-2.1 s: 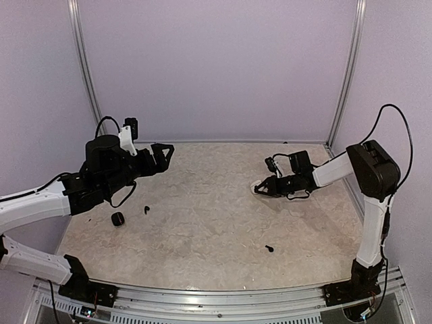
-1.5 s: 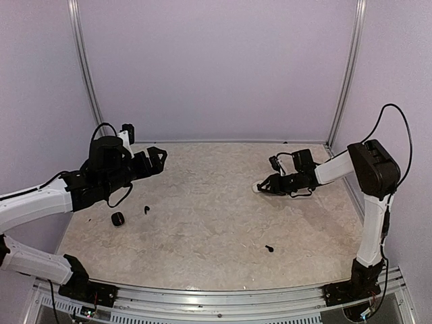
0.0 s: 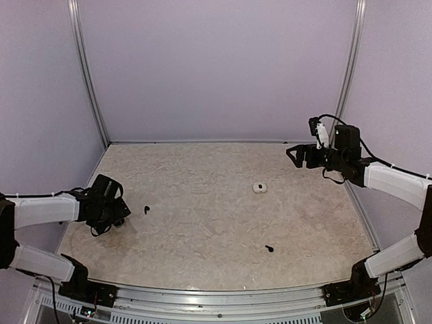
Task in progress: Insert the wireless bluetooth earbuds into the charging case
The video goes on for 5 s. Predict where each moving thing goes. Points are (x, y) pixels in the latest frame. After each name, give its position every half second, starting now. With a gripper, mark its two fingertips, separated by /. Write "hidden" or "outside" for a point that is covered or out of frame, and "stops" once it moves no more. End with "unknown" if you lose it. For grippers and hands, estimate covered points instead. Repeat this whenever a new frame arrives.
black charging case: (118, 219) hidden hidden hidden hidden hidden (239, 196) (244, 194) (250, 192) (251, 199) (244, 220)
robot's left gripper: (106, 224)/(125, 211) (110, 224)/(122, 216) (137, 205)/(148, 200) (203, 204)/(215, 198) (226, 209)/(235, 199) (234, 202)/(241, 191) (234, 199)/(240, 188) (232, 201)/(241, 185) (193, 172)/(217, 165) (204, 188)/(223, 224) (227, 213)/(233, 246)
robot's right gripper: (288, 151)/(307, 149) (288, 150)/(307, 148) (287, 153)/(304, 151) (281, 175)/(292, 171) (263, 206)/(272, 200) (239, 202)/(253, 194) (231, 195)/(242, 191) (236, 192)/(241, 189) (259, 178)/(264, 175) (252, 206)/(253, 201) (248, 225)/(246, 221)

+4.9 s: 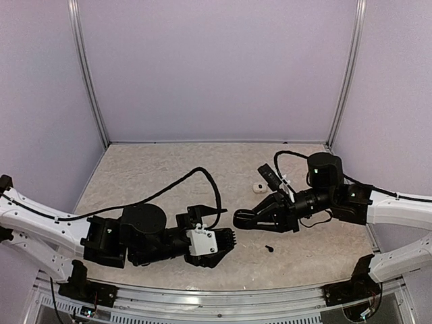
black charging case: (244, 219) (241, 228) (238, 231) (239, 221) (239, 209) (240, 207) (240, 206) (239, 205) (238, 202) (245, 202) (252, 201)
robot's left gripper: (226, 212)/(232, 246) (236, 216)/(238, 247) (239, 223)/(239, 242) (239, 213)/(242, 232) (236, 202)/(241, 221) (237, 200)/(243, 220) (238, 201)/(244, 220) (237, 199)/(243, 218) (236, 196)/(243, 215) (226, 188)/(238, 219) (230, 176)/(240, 204)
robot's right gripper: (248, 224)/(247, 219) (244, 234)/(242, 229) (242, 238)/(240, 233) (243, 233)/(239, 223) (241, 222)/(239, 216) (246, 217)/(243, 210) (246, 213)/(243, 208) (244, 213)/(241, 209) (242, 210)/(240, 207) (250, 211)/(248, 206) (255, 209)/(254, 202)

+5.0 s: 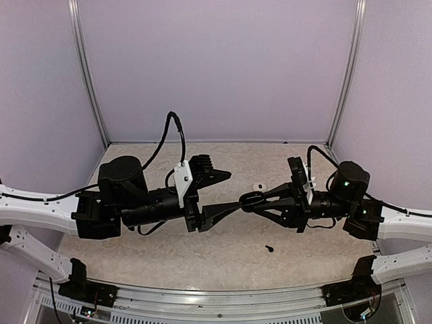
black charging case: (252, 201) (252, 204) (252, 203) (250, 204) (253, 205) (254, 204) (255, 203) (256, 202) (258, 202) (261, 202) (263, 202)
black earbud: hidden hidden hidden (146, 210) (146, 210) (146, 210) (147, 210) (148, 210) (155, 219) (174, 261) (166, 265)
robot's left gripper: (230, 176)/(240, 204) (237, 180)/(247, 205) (239, 183)/(247, 205) (224, 160)/(234, 177) (175, 147)/(188, 150) (129, 187)/(141, 182) (141, 205)/(151, 203) (146, 207)/(154, 207) (155, 213)/(159, 213) (177, 256)/(181, 259) (164, 259)/(171, 265)
robot's right gripper: (255, 209)/(254, 202) (255, 213)/(254, 205) (255, 212)/(254, 204) (254, 216)/(253, 208) (257, 217)/(256, 208) (257, 216)/(257, 207) (257, 215)/(257, 206) (259, 214)/(258, 205) (261, 214)/(260, 206) (264, 213)/(264, 205) (266, 215)/(265, 206)

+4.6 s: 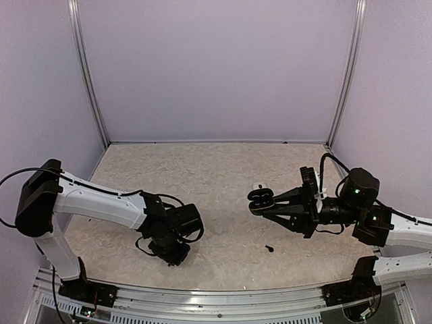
black charging case: (261, 202) (263, 203) (264, 203) (264, 203) (264, 200) (265, 192) (261, 193) stops
black earbud: (171, 263) (166, 265) (161, 267) (161, 266) (162, 265) hidden (218, 178) (239, 187) (250, 189) (255, 192) (255, 191)
robot's left gripper: (173, 259)/(177, 262) (165, 259)/(172, 264) (161, 261)/(168, 267) (162, 264)/(167, 268) (166, 256)/(170, 259) (193, 201)/(197, 203) (208, 168)/(212, 171) (236, 183)/(239, 188) (246, 184)/(250, 190) stops
robot's right gripper: (264, 213)/(264, 205) (267, 215)/(266, 206) (267, 215)/(267, 207) (267, 215)/(267, 207) (267, 212)/(267, 204) (268, 202)/(269, 194) (260, 206)/(262, 197) stops

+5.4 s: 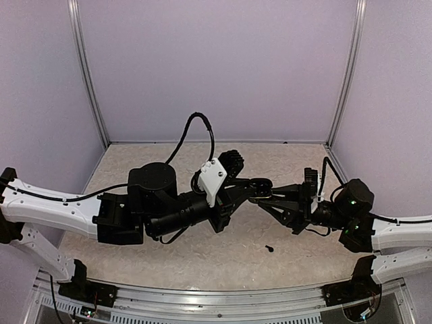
black charging case: (260, 190) (259, 191) (261, 190) (260, 191) (262, 189) (264, 186) (262, 192) (258, 199) (257, 200) (257, 200) (263, 192)
black earbud: (255, 190) (255, 192) (257, 190) hidden hidden (261, 188) (257, 194) (253, 201) (253, 202) hidden (259, 193)
robot's left gripper: (250, 184)/(254, 189) (250, 185)/(254, 191) (252, 185)/(256, 191) (249, 187)/(253, 193) (248, 187)/(255, 197) (231, 196)/(243, 216) (217, 178)/(222, 192) (241, 199)/(243, 206) (243, 199)/(244, 204) (245, 200)/(246, 203) (235, 195)/(239, 206)
robot's right gripper: (260, 202)/(261, 194) (260, 203)/(261, 194) (261, 201)/(262, 193) (261, 202)/(262, 194) (261, 201)/(262, 193) (264, 196)/(265, 188) (264, 205)/(264, 196) (260, 212)/(259, 203) (260, 212)/(259, 203) (259, 212)/(258, 204) (264, 205)/(264, 196)

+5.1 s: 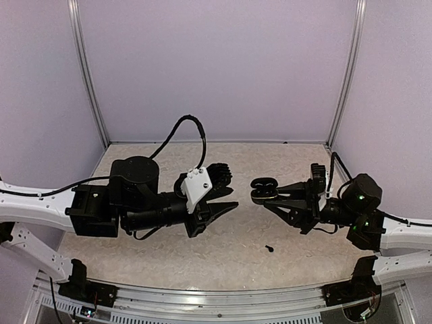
black charging case: (264, 191) (283, 174) (292, 169) (297, 167) (297, 168) (294, 170) (290, 171) stops
black earbud: (259, 193) (279, 175) (288, 171) (293, 169) (293, 169) (290, 171) (286, 173) stops
black earbud: (269, 248) (269, 248) hidden hidden hidden hidden hidden (184, 259) (184, 260) (187, 259) hidden
robot's left gripper: (231, 192)/(237, 204) (248, 219)/(252, 236) (275, 241)/(274, 255) (274, 244)/(273, 257) (270, 247)/(270, 252) (233, 249)/(234, 252) (196, 254)/(198, 257) (188, 254)/(192, 260) (186, 257)/(190, 263) (188, 256)/(190, 259) (212, 203)/(214, 206)
robot's right gripper: (266, 203)/(266, 194) (284, 182)/(286, 176) (293, 176)/(296, 172) (296, 175)/(299, 171) (297, 174)/(300, 171) (294, 177)/(296, 173) (290, 179)/(293, 175) (289, 180)/(291, 176) (290, 180)/(292, 176) (290, 180)/(292, 176) (287, 182)/(288, 177)

